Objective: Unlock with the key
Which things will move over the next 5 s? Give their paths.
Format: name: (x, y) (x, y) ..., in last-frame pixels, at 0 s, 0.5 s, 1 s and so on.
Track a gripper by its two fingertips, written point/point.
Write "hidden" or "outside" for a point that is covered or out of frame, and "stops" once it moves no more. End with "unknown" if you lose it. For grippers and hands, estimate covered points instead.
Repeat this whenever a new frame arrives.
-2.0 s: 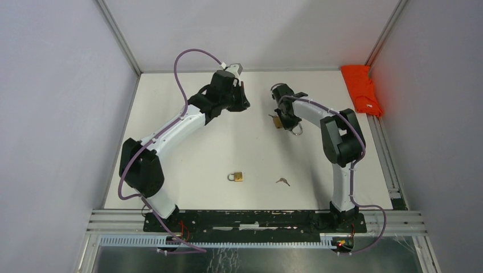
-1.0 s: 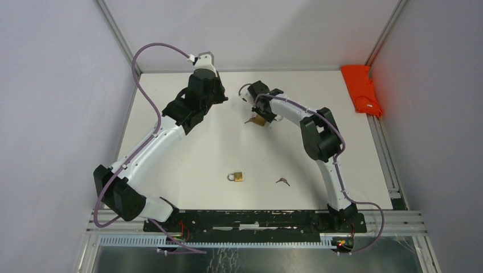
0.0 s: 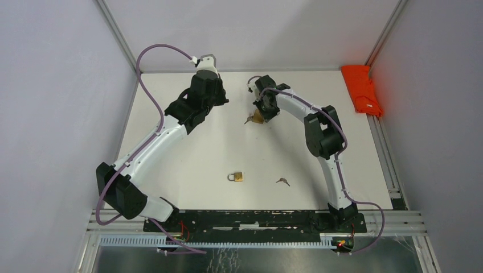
robot's left gripper: (224, 91)/(224, 91) (224, 91)/(224, 91) (223, 93)/(223, 93) (202, 89)/(205, 88) (191, 100)/(196, 99) (190, 105)/(194, 104) (187, 107)/(192, 105) (186, 108)/(190, 107) (193, 109)/(197, 108) (194, 108)/(198, 107) (190, 107)/(194, 106)
robot's right gripper: (267, 120)/(267, 120) (269, 115)/(269, 115) (273, 117)/(273, 117) (261, 144)/(265, 141) (246, 178)/(250, 172) (235, 178)/(241, 173) (226, 175)/(233, 171) (233, 175)/(238, 171) (247, 158)/(252, 155) (236, 178)/(244, 171) (237, 183)/(245, 176)

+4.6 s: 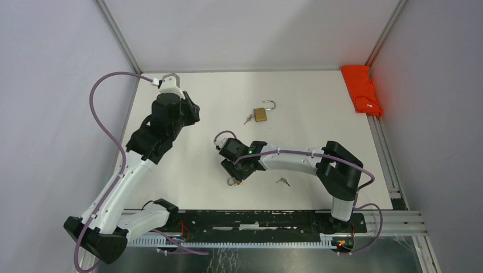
small brass padlock: (235, 180) (235, 180) (235, 181) (234, 182) (235, 180) (245, 161) (240, 151) (237, 149) hidden (238, 148) (238, 148)
robot's left gripper: (194, 108)/(197, 107) (190, 107)/(194, 106) (187, 106)/(191, 105) (186, 107)/(190, 106) (187, 107)/(191, 106) (194, 107)/(198, 106) (193, 102)/(197, 101) (178, 91)/(183, 89) (182, 91)/(187, 89) stops
robot's right gripper: (237, 179)/(245, 173) (237, 184)/(244, 178) (229, 179)/(237, 173) (233, 181)/(240, 176) (234, 180)/(241, 175) (244, 157)/(249, 152) (240, 145)/(244, 140) (235, 142)/(240, 136) (239, 159)/(239, 159) (238, 154)/(238, 154) (247, 154)/(247, 153)

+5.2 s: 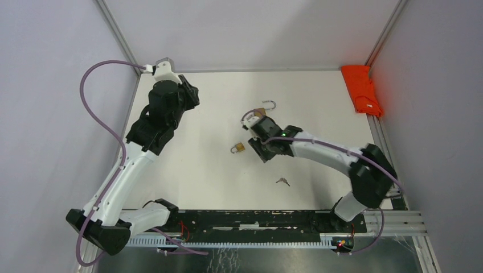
small silver keys on a ring: (283, 181) (283, 181) (283, 181) (281, 174) (277, 153) (274, 128) (268, 116) stops
robot's left gripper: (191, 90)/(197, 89) (225, 100)/(227, 99) (227, 101)/(229, 100) (228, 102)/(229, 102) (251, 114)/(251, 114) (260, 118)/(260, 118) (262, 117)/(262, 117) (264, 118)/(264, 118) stops
robot's right gripper: (262, 157)/(267, 152) (283, 179)/(289, 175) (283, 178)/(287, 175) (285, 177)/(285, 177) (279, 146)/(279, 146) (280, 124)/(280, 124) (273, 114)/(273, 114) (270, 116)/(270, 116) stops

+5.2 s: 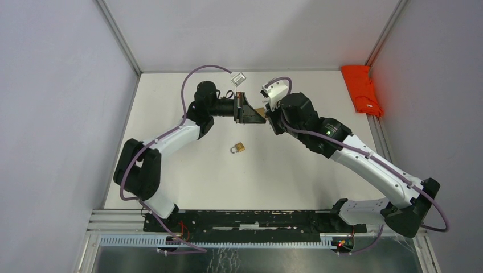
small silver keys on a ring: (267, 119) (265, 120) (253, 125) (248, 133) (250, 135) (249, 136) (248, 136) (250, 130) (263, 123) (281, 117) (282, 121)
robot's left gripper: (265, 120)/(265, 120) (264, 119)/(264, 119) (248, 127)/(248, 127) (245, 135)/(245, 135) (246, 136)/(246, 136) (246, 136)/(246, 136) (246, 135)/(246, 135) (246, 129)/(246, 132) (242, 118)/(244, 123) (237, 137)/(244, 139) (232, 148)/(240, 153)
robot's right gripper: (270, 116)/(270, 116) (269, 121)/(279, 115) (269, 116)/(272, 112) (264, 129)/(263, 124) (254, 134)/(254, 129) (248, 133)/(248, 129) (246, 131)/(246, 131) (249, 127)/(249, 127) (261, 119)/(261, 119) (283, 115)/(283, 115) (283, 119)/(283, 119)

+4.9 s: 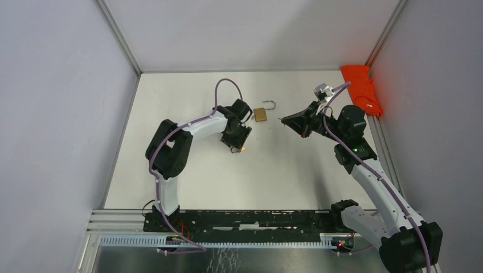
small silver keys on a ring: (282, 121) (281, 122) (281, 122) (281, 129) (274, 141) (267, 152) hidden hidden hidden hidden hidden
robot's left gripper: (231, 146)/(240, 150) (234, 144)/(243, 148) (241, 142)/(248, 146) (241, 144)/(247, 147) (248, 140)/(252, 145) (247, 148)/(250, 156) (255, 148)/(257, 157) stops
robot's right gripper: (283, 119)/(283, 119) (282, 120)/(282, 120) (282, 120)/(282, 120) (283, 125)/(283, 125) (274, 141)/(274, 141) (266, 147)/(266, 147) (263, 154)/(263, 154) (265, 146)/(265, 146) stops

